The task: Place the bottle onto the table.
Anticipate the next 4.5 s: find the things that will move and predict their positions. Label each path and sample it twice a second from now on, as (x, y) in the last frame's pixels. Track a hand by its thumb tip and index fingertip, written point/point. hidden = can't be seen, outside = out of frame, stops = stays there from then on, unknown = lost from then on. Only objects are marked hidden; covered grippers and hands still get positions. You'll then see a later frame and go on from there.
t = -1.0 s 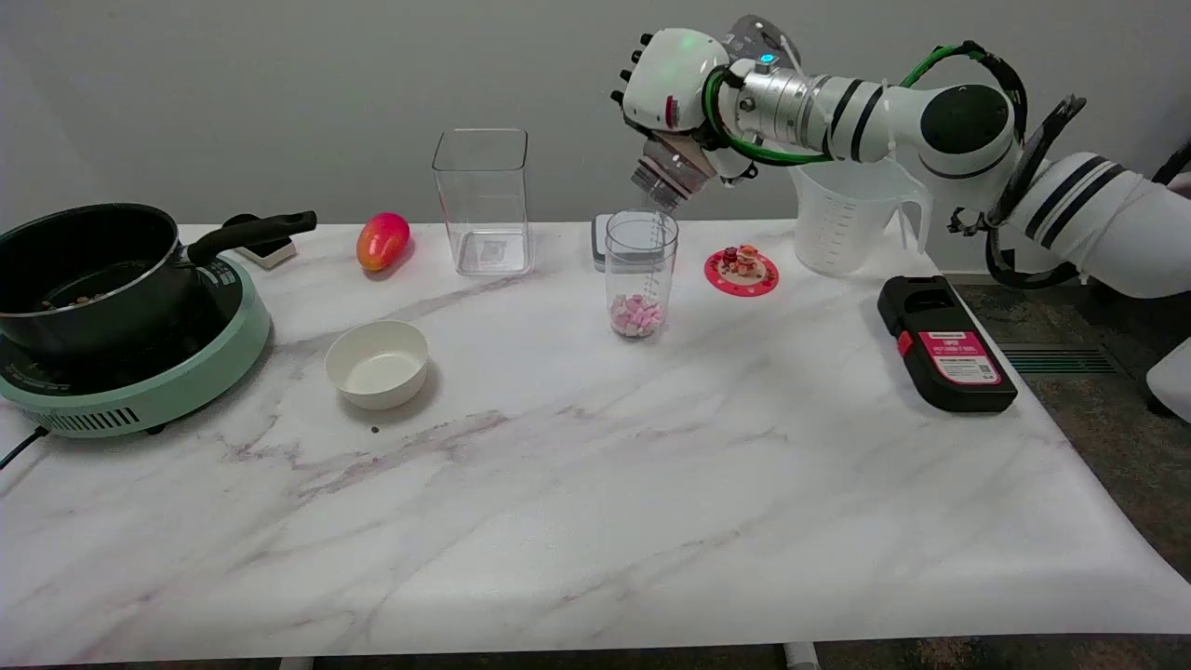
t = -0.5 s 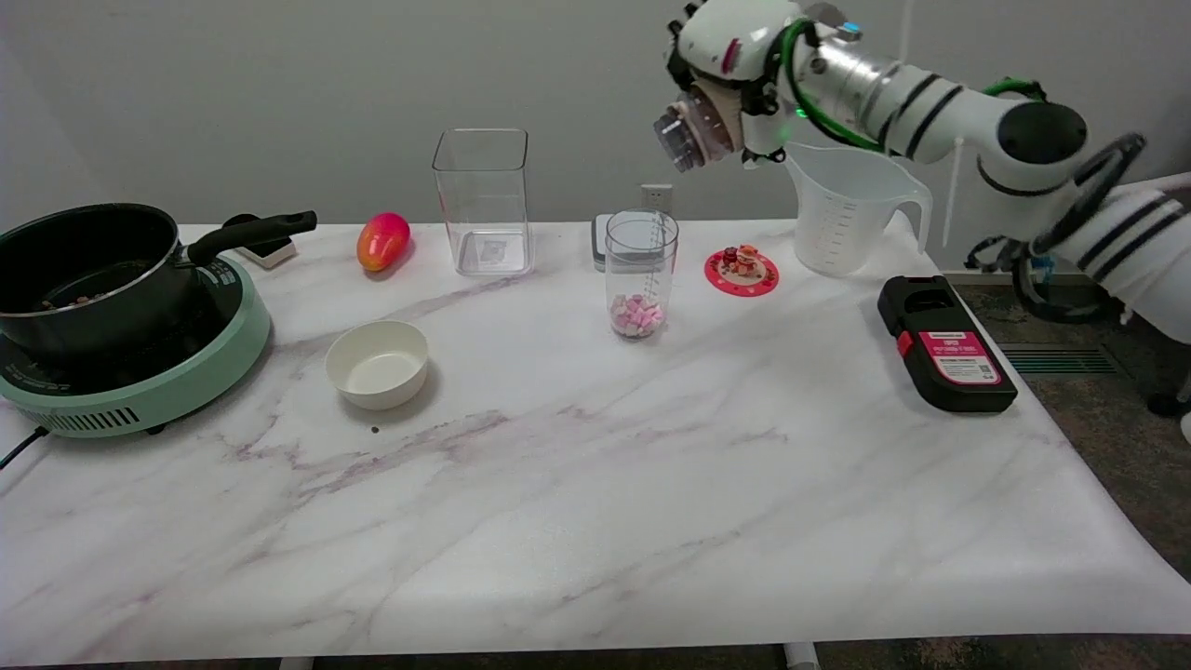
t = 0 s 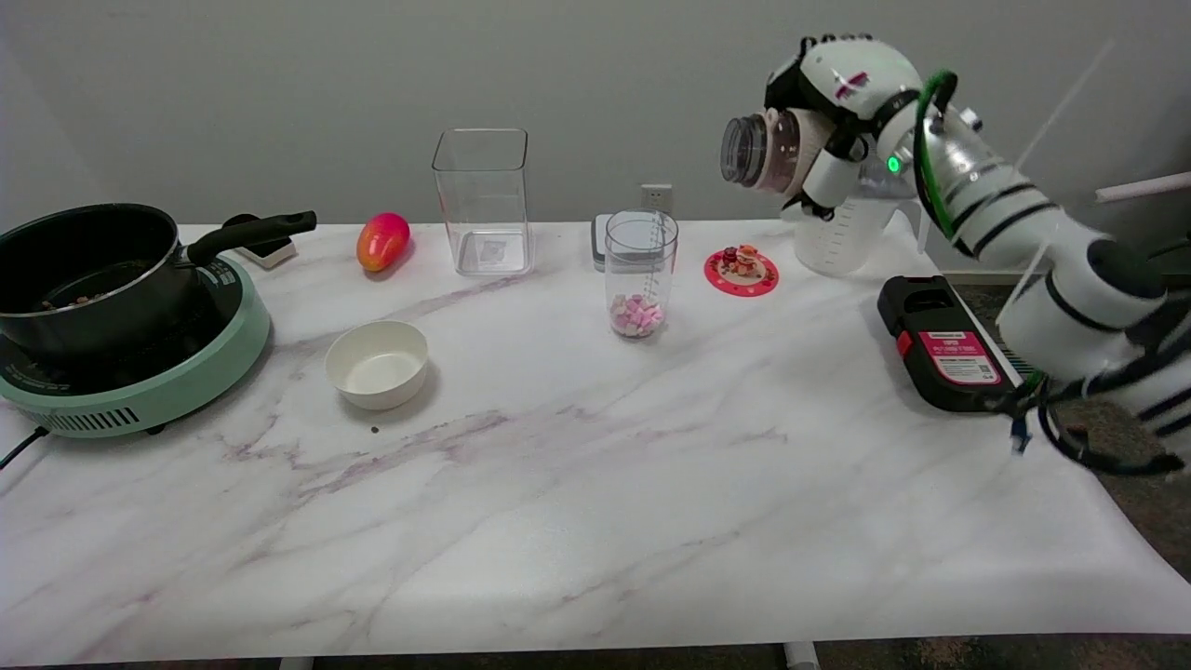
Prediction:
translucent bottle with beige sleeve: (819, 160) (798, 255) (744, 298) (707, 318) (666, 345) (632, 380) (626, 396) stops
five-fingered robot hand: (800, 214)/(774, 123) (752, 296)/(761, 195) (713, 324)/(712, 248) (685, 343)/(679, 261) (646, 377)/(641, 288) (607, 419)/(607, 319) (604, 443)/(594, 313) (628, 456)/(597, 281) (658, 460)/(618, 262) (677, 458)/(638, 257)

